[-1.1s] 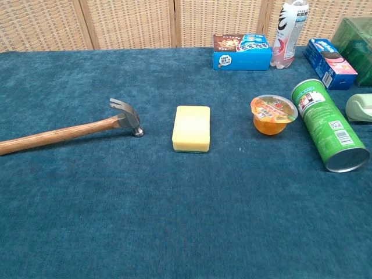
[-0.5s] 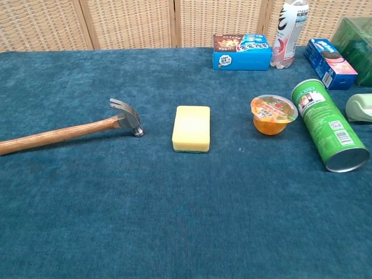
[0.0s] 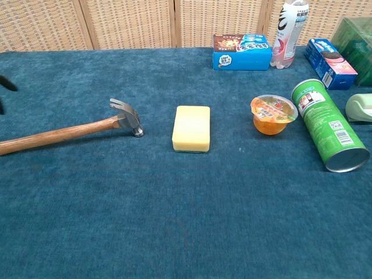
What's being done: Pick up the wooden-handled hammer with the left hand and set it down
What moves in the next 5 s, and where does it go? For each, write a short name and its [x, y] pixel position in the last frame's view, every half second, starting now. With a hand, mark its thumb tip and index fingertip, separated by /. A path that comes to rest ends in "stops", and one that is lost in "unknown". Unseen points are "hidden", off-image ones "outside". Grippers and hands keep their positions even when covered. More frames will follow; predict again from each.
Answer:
wooden-handled claw hammer: [69, 133] [69, 133] [69, 133] [69, 130] [77, 122] [84, 89] [86, 80] [108, 90] [119, 96] [121, 66] [124, 65]
left five-fingered robot hand: [0, 135]/[17, 90] [58, 139]/[80, 101] [73, 141]/[95, 112] [71, 142]/[94, 123] [89, 124]/[103, 121] [93, 92]/[112, 97] [96, 85]/[115, 95] [120, 94]/[136, 107] [132, 99]/[146, 112] [133, 68]/[149, 79] [134, 67]/[152, 77]

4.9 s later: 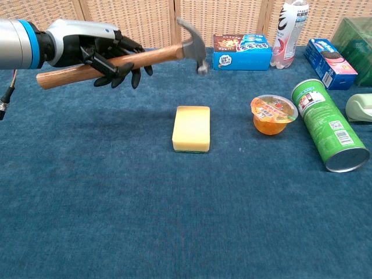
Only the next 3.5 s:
wooden-handled claw hammer: [123, 63] [125, 78] [118, 100] [104, 71] [73, 91] [69, 116] [78, 137] [78, 138]
left five-fingered robot hand: [133, 65]/[151, 75] [137, 81]/[153, 90] [133, 101]/[146, 111] [119, 72]/[136, 82] [86, 96]/[104, 102] [82, 121]/[99, 112] [83, 133]/[105, 81] outside

